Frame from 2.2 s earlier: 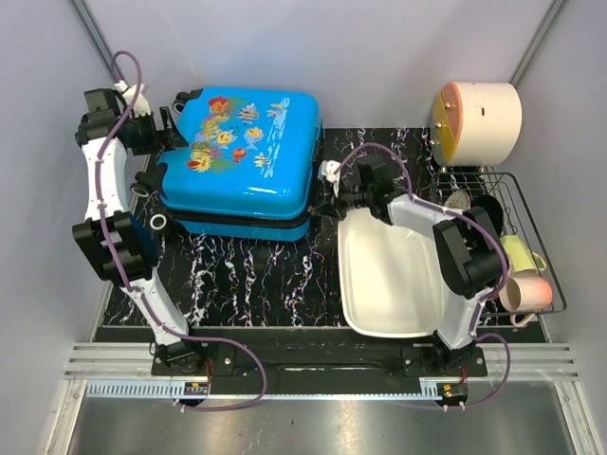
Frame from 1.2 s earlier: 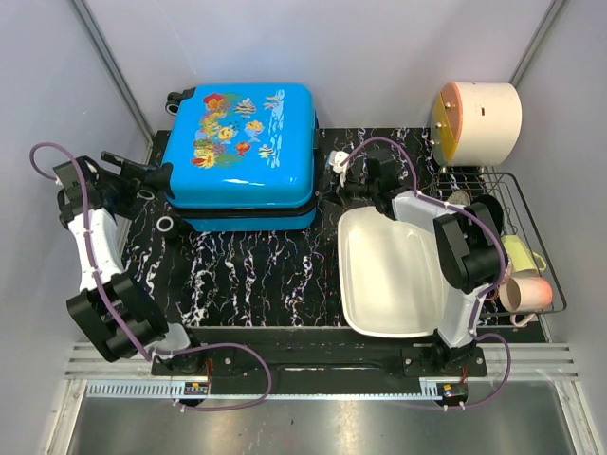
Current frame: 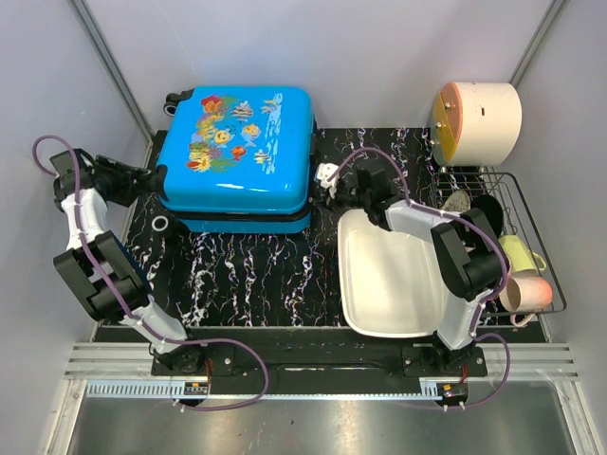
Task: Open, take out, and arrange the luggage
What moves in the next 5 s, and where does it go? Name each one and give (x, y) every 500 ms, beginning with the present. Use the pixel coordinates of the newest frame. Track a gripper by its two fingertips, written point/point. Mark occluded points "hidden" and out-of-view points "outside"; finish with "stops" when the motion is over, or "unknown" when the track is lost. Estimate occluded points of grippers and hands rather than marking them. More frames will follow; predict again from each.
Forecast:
left gripper: (155, 172)/(155, 186) (146, 177)/(145, 192) (151, 171)/(148, 186) (139, 152)/(150, 177) (123, 132)/(151, 168) (125, 126)/(156, 165) (136, 129)/(162, 165) (147, 132)/(168, 166) (147, 137)/(168, 170) (139, 143)/(163, 176) (132, 149)/(158, 183)
right gripper: (312, 199)/(317, 204) (305, 206)/(310, 210) (311, 177)/(316, 181) (316, 160)/(324, 167) (322, 145)/(332, 156) (322, 143)/(335, 155) (320, 146)/(336, 160) (318, 150)/(337, 165) (315, 159)/(336, 174) (312, 172)/(333, 185) (308, 184)/(330, 196)

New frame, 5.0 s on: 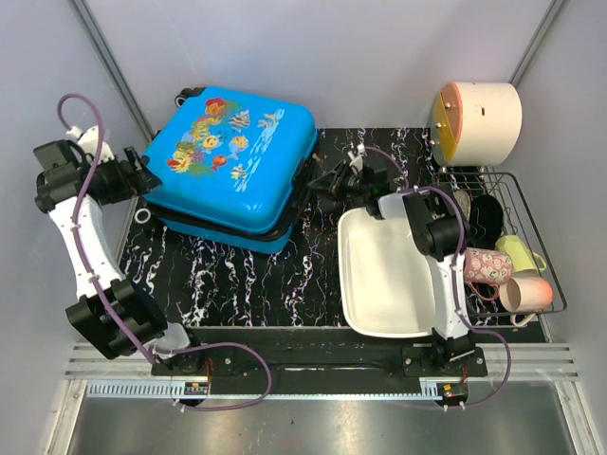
blue fish-print suitcase: (230, 170) (223, 180) (223, 180) (229, 179) (236, 181) stops
left gripper: (132, 149)/(158, 183) (118, 160)/(149, 201) (136, 191)/(156, 223) (148, 182)/(161, 211) (147, 169)/(159, 198) (141, 165)/(164, 190) (167, 189)/(191, 213) (187, 210)/(206, 234) (211, 232)/(225, 255) (278, 225)/(283, 238) (297, 220)/(301, 232)
right gripper: (308, 184)/(330, 196) (323, 172)/(351, 180) (325, 135)/(349, 146) (326, 157)/(344, 168) (330, 178)/(349, 186) (336, 187)/(350, 198) (294, 222)/(303, 234) (297, 218)/(304, 228) (310, 209)/(316, 218) (315, 209)/(324, 221) (316, 209)/(325, 222)

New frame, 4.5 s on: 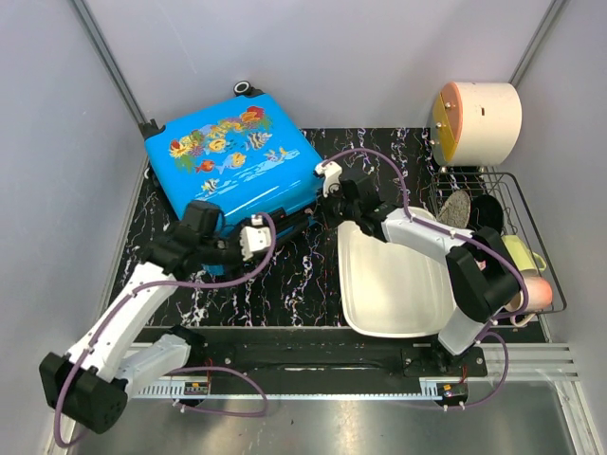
left gripper: (277, 226)/(282, 238) (295, 221)/(299, 232) (302, 217)/(307, 228) (303, 214)/(308, 225) (293, 216)/(301, 225) (270, 223)/(281, 229) (265, 224)/(277, 230) (263, 225)/(275, 230) stops
right gripper: (315, 209)/(323, 221) (316, 209)/(325, 222) (317, 208)/(326, 221) (318, 206)/(327, 220) (325, 205)/(335, 219) (339, 203)/(351, 217) (332, 204)/(348, 215) (319, 218)/(338, 227) (314, 222)/(331, 230) (317, 213)/(332, 221) (319, 200)/(332, 208)

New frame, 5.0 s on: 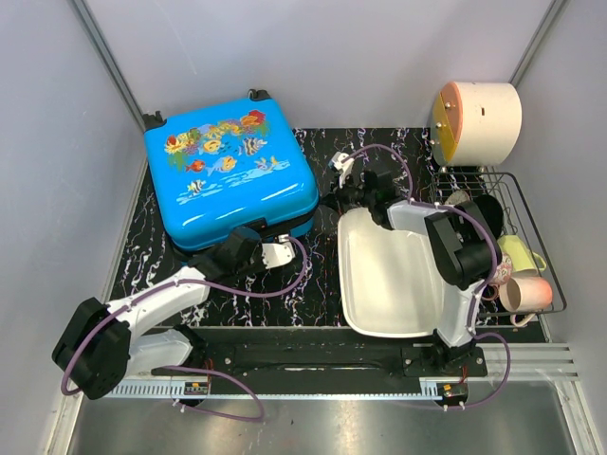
blue fish-print suitcase: (230, 178) (230, 178) (229, 177) (229, 177) (229, 177) (229, 177) (229, 177) (229, 177) (229, 177) (226, 175) (220, 171)
left gripper: (258, 226)/(270, 231) (259, 225)/(271, 230) (259, 220)/(271, 227) (214, 179)/(229, 201) (158, 149)/(177, 184) (109, 173)/(138, 204) (126, 176)/(150, 208) (133, 171)/(151, 202) (138, 170)/(151, 199) (161, 186)/(166, 216) (195, 210)/(192, 244)
right gripper: (320, 199)/(332, 208) (317, 189)/(329, 199) (315, 187)/(328, 197) (325, 176)/(342, 186) (329, 178)/(348, 188) (310, 211)/(329, 227) (305, 209)/(320, 234) (305, 209)/(319, 236) (302, 210)/(315, 237) (306, 191)/(317, 215) (316, 160)/(324, 179)

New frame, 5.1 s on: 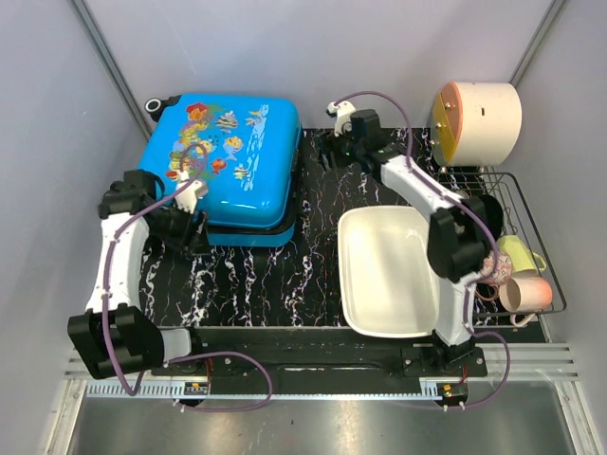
blue fish-print suitcase: (219, 170) (219, 170) (219, 171) (223, 186) (209, 179) (221, 165) (221, 163) (221, 163) (219, 162) (217, 159) (213, 154)
left gripper: (205, 216)/(199, 252) (132, 128)/(149, 165) (130, 151)/(142, 185) (155, 212)/(159, 238) (216, 234)/(206, 263) (266, 215)/(252, 242) (270, 209)/(267, 239) (279, 201)/(280, 235) (273, 191)/(276, 224) (241, 178)/(253, 208) (215, 174)/(227, 205)
right gripper: (319, 152)/(326, 169) (315, 202)/(331, 208) (298, 216)/(310, 237) (297, 219)/(307, 235) (298, 163)/(307, 178) (316, 152)/(326, 166) (327, 172)/(339, 184) (332, 184)/(345, 194) (332, 182)/(346, 194) (305, 163)/(317, 179) (268, 142)/(284, 160)

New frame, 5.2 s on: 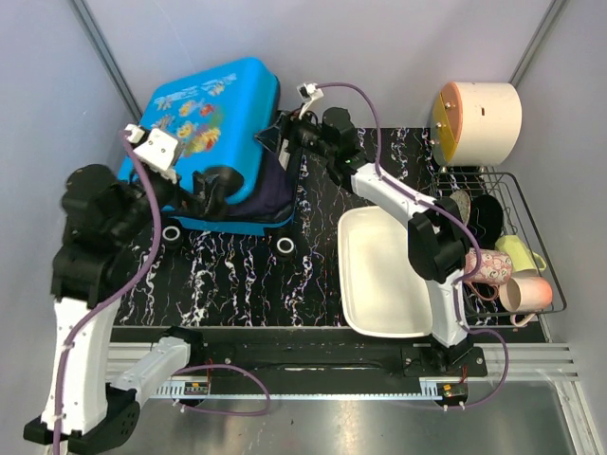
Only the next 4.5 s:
blue fish-print suitcase: (211, 153) (217, 163) (219, 165) (219, 159) (216, 152) (209, 146) (202, 146) (202, 147) (177, 139) (162, 137)
left gripper: (211, 176)/(218, 210) (243, 221)/(237, 254) (261, 225)/(251, 259) (228, 190)/(235, 220) (199, 165)/(219, 191) (192, 186)/(206, 215) (196, 222)/(197, 257) (194, 191)/(205, 226) (144, 135)/(157, 176) (126, 120)/(143, 162)
right gripper: (256, 136)/(277, 154) (261, 150)/(281, 165) (297, 158)/(314, 176) (291, 163)/(307, 179) (267, 153)/(278, 169) (234, 130)/(239, 147) (214, 130)/(222, 147) (206, 136)/(215, 153) (220, 160)/(238, 174) (243, 184)/(263, 195)

